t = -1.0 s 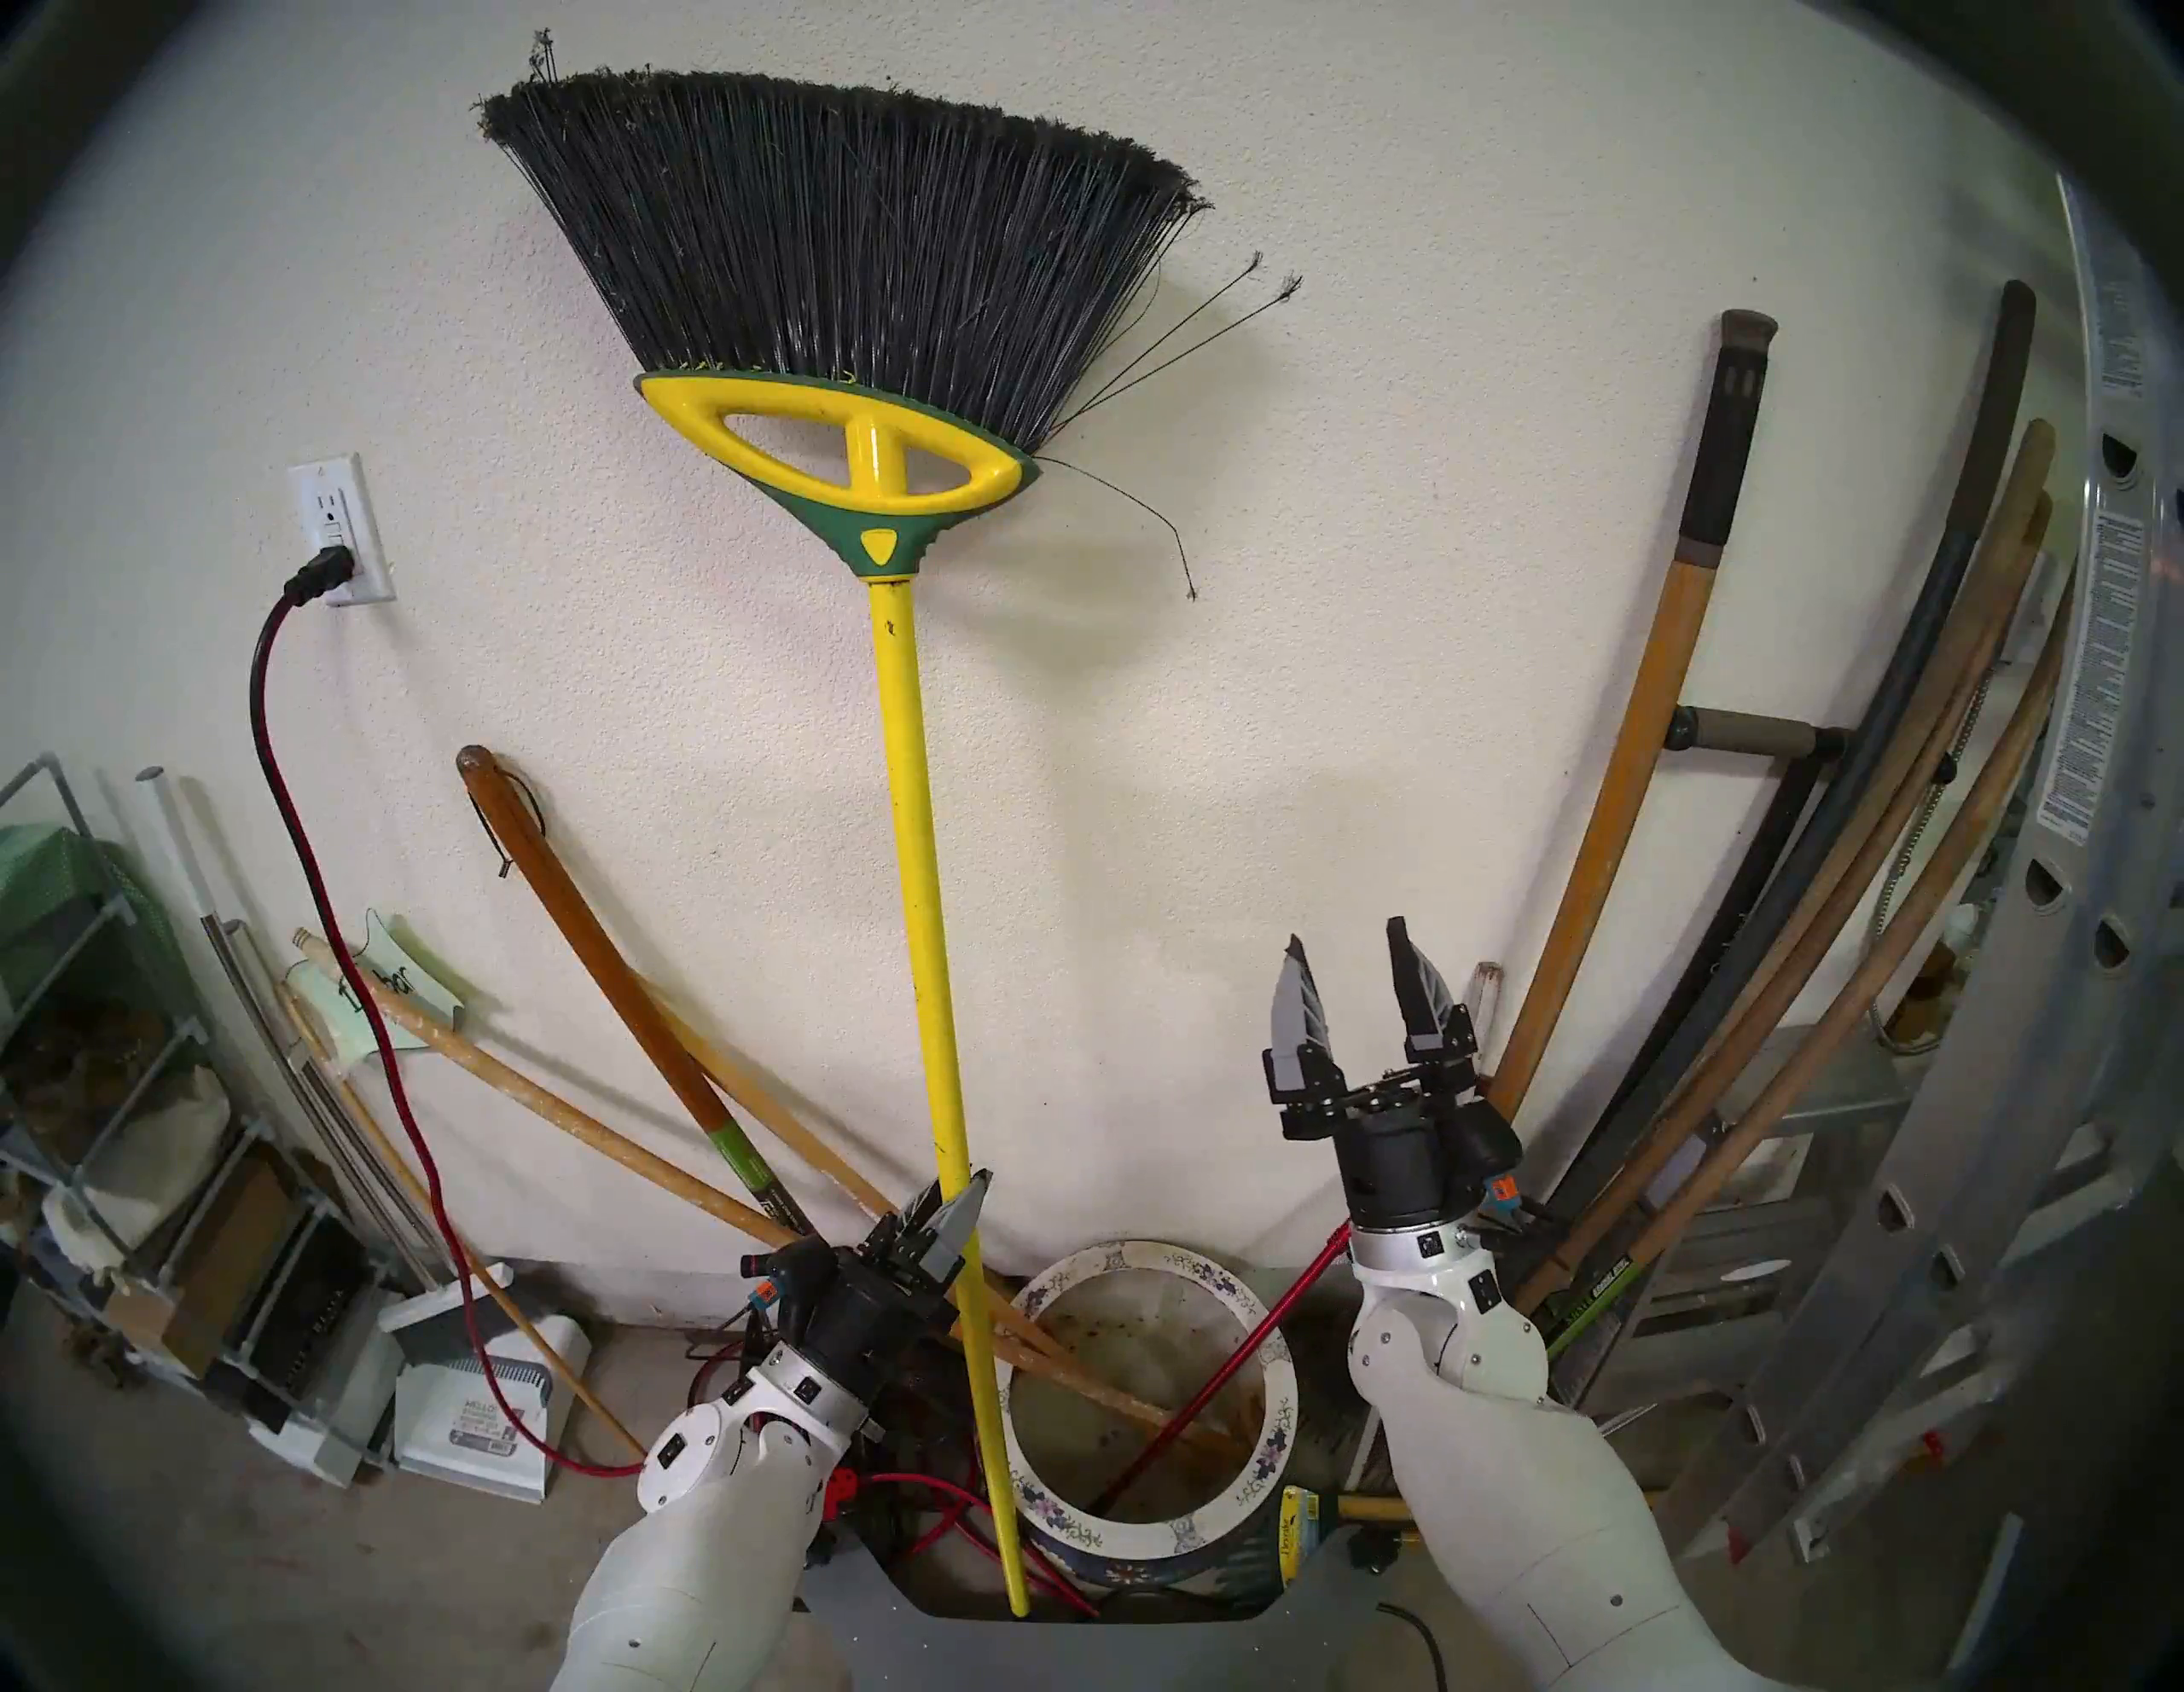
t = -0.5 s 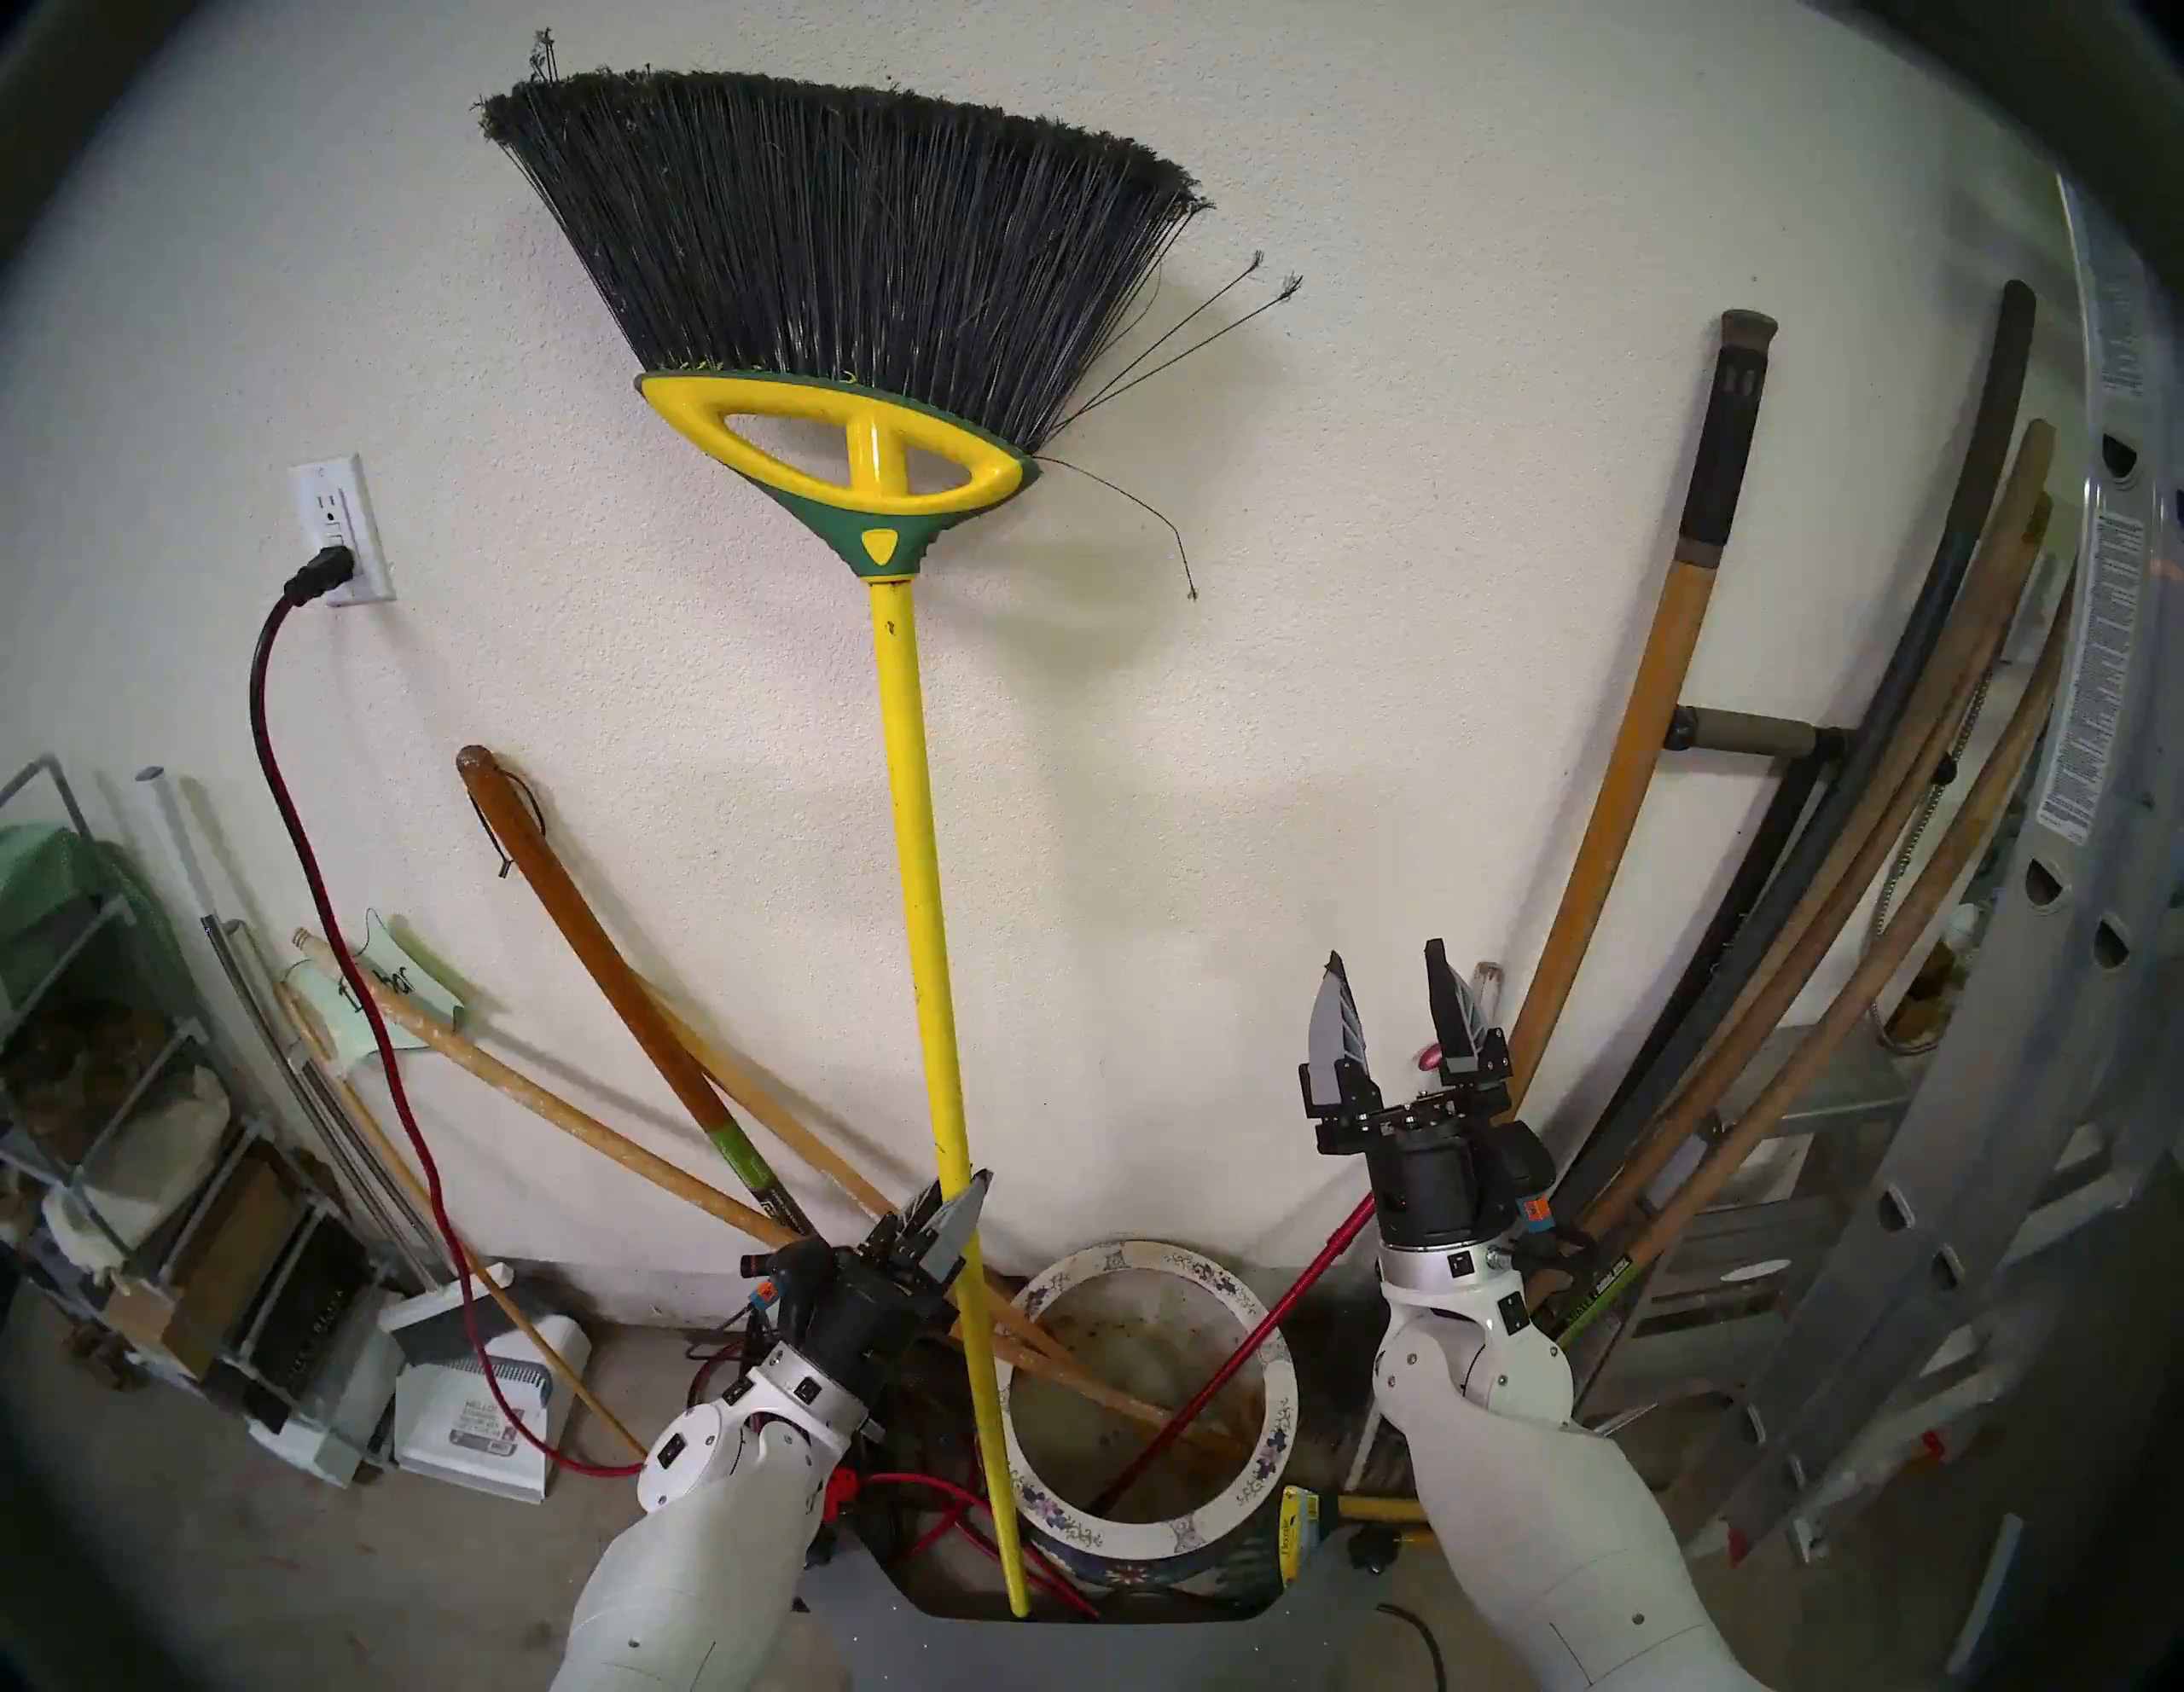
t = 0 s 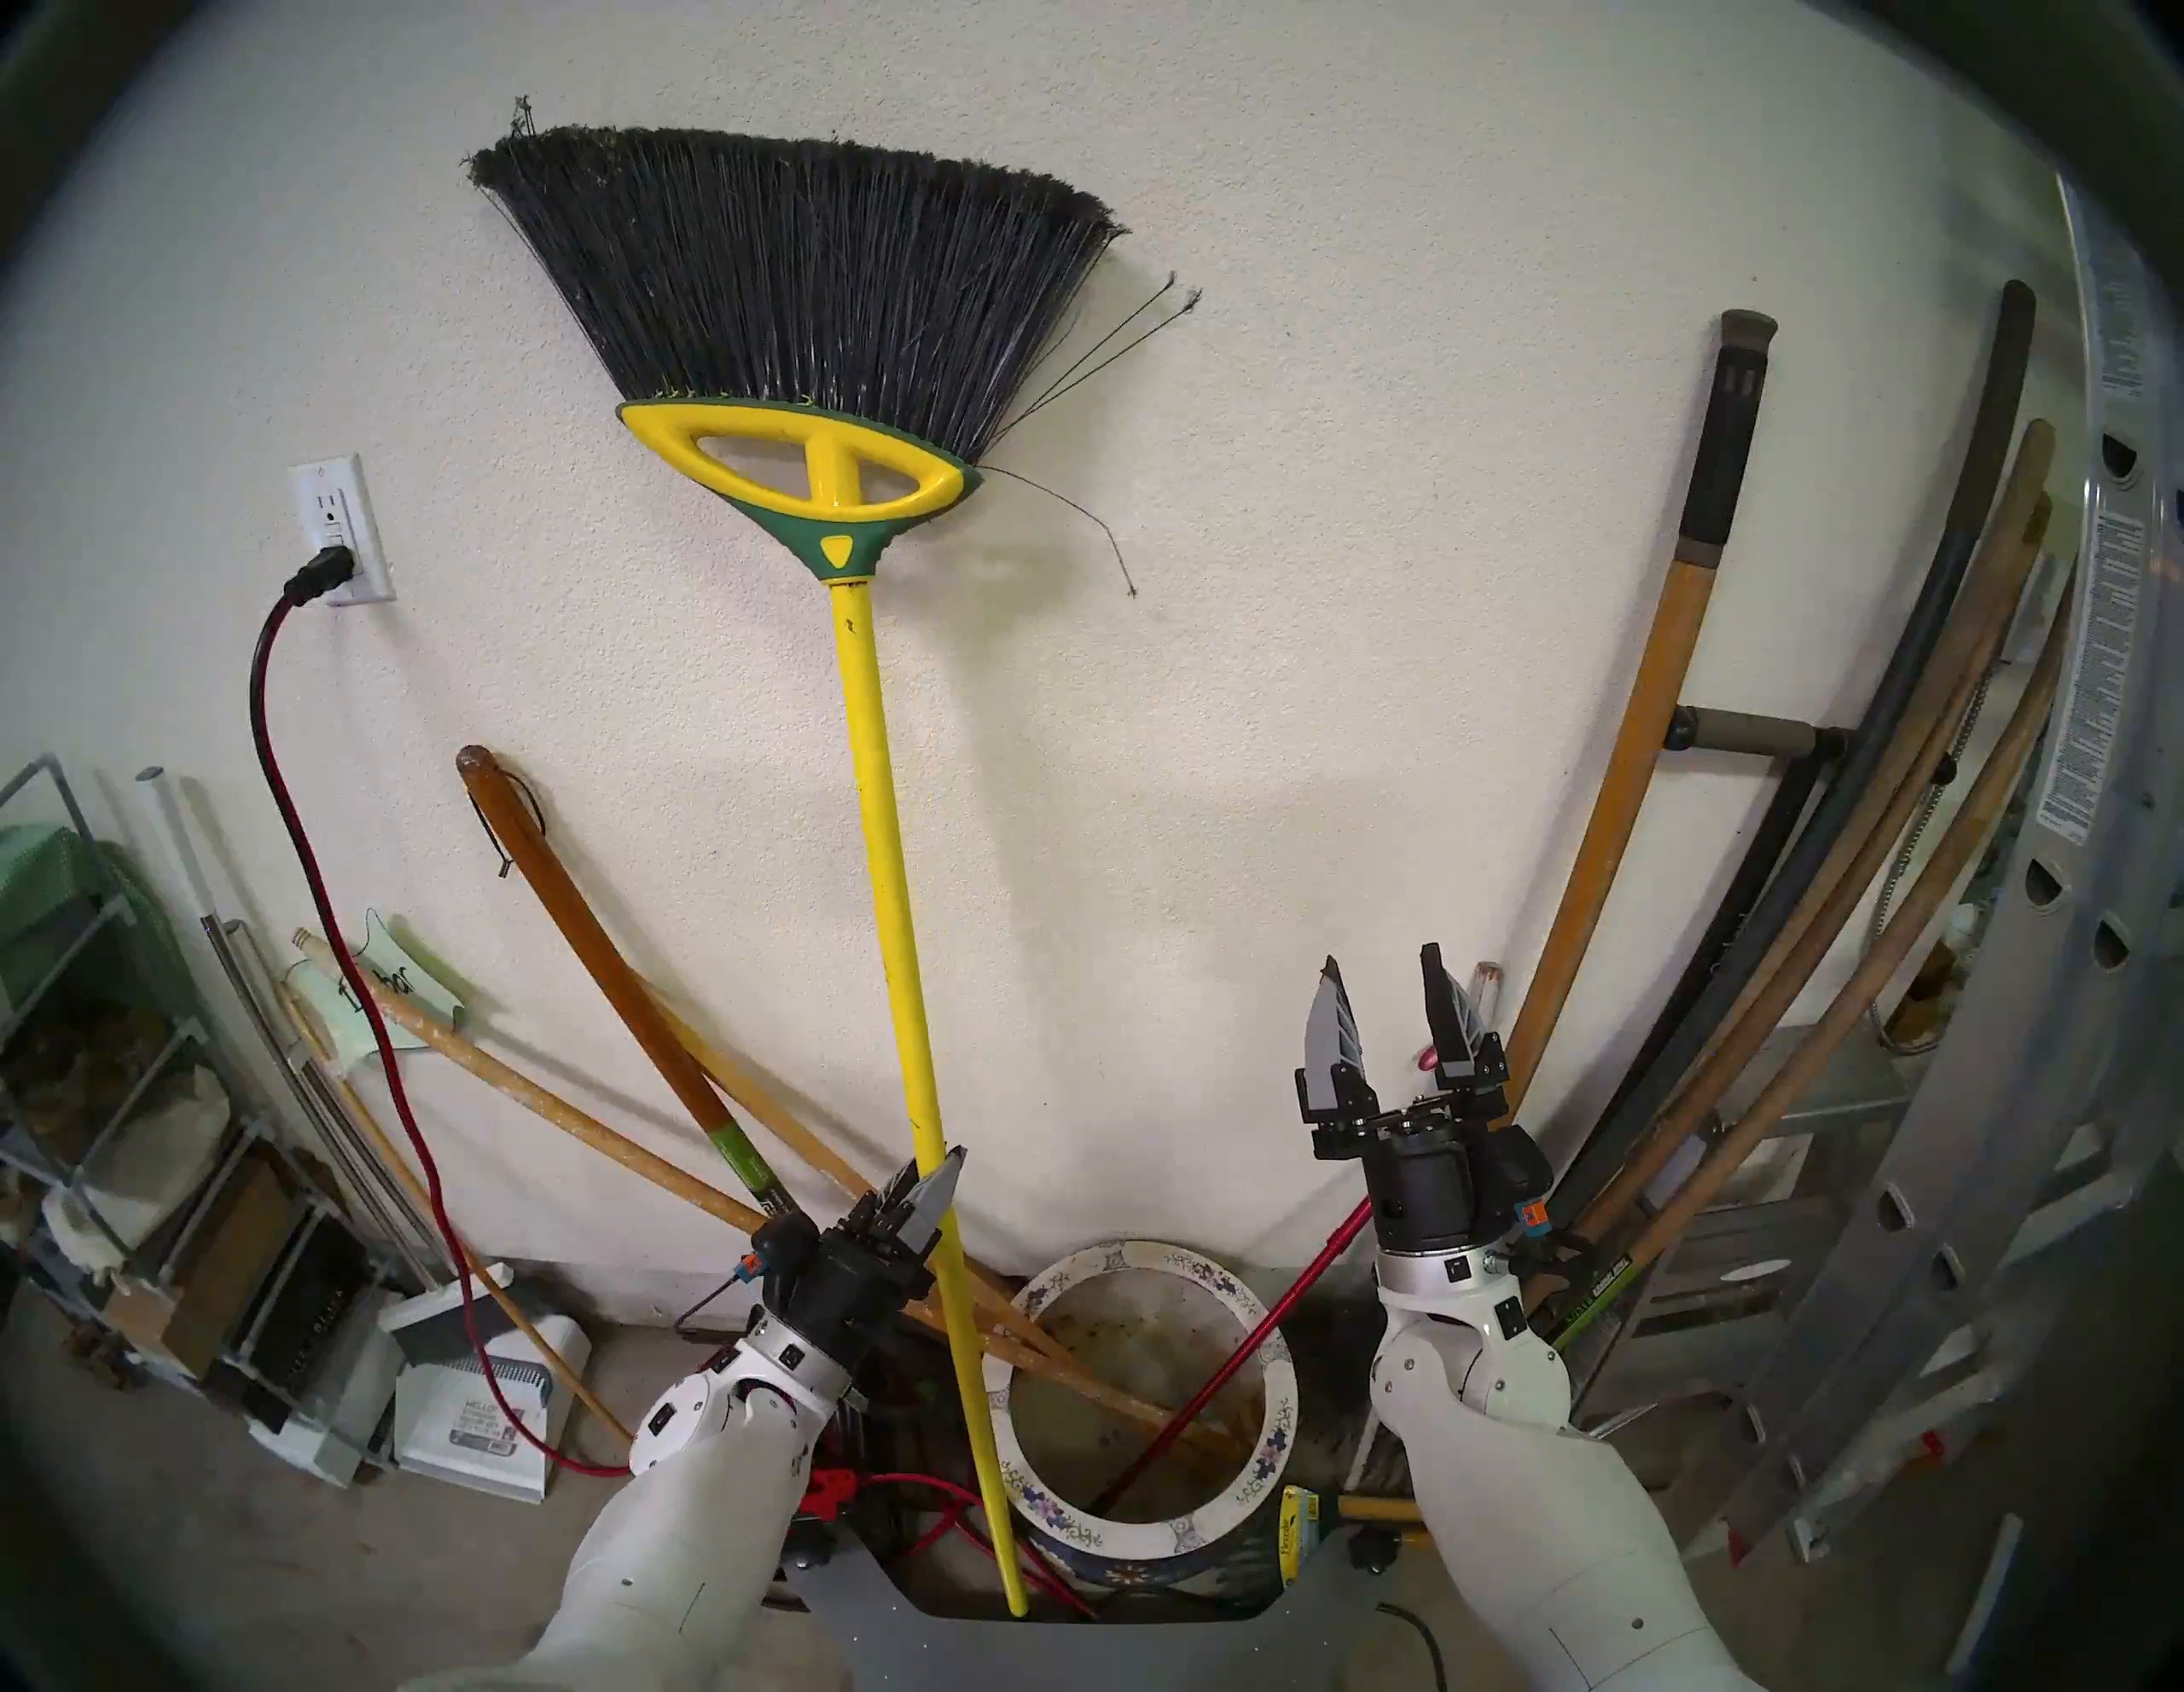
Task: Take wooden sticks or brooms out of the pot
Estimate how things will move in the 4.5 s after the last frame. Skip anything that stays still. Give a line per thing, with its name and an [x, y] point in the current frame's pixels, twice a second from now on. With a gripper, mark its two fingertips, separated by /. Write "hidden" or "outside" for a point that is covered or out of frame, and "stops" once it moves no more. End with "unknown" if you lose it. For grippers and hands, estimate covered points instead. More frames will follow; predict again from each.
robot's left gripper: [940, 1143]/[953, 1145] [947, 1135]/[959, 1137] [959, 1139]/[971, 1141] [945, 1138]/[987, 1146] [908, 1119]/[946, 1130] [879, 1113]/[927, 1134] [832, 1055]/[888, 1077] [692, 990]/[764, 1007] [557, 920]/[648, 937] [521, 913]/[626, 940]

